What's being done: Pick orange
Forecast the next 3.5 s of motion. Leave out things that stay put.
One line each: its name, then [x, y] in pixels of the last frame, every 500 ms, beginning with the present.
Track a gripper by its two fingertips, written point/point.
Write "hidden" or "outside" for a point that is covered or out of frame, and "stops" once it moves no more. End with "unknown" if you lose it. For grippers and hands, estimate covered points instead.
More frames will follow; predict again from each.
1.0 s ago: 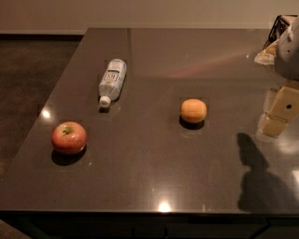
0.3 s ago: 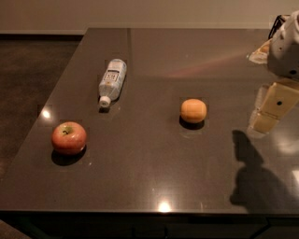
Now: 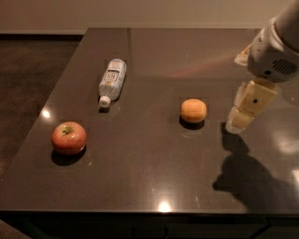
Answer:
orange: [193, 111] [193, 111] [193, 111] [193, 111] [193, 111] [193, 106] [192, 101] [191, 98]
robot gripper: [232, 129]/[236, 60] [211, 128]/[221, 67] [198, 130]/[210, 74] [191, 132]/[201, 80] [186, 132]/[194, 87] [186, 123]/[191, 86] [186, 114]/[187, 85] [185, 108]/[185, 85]

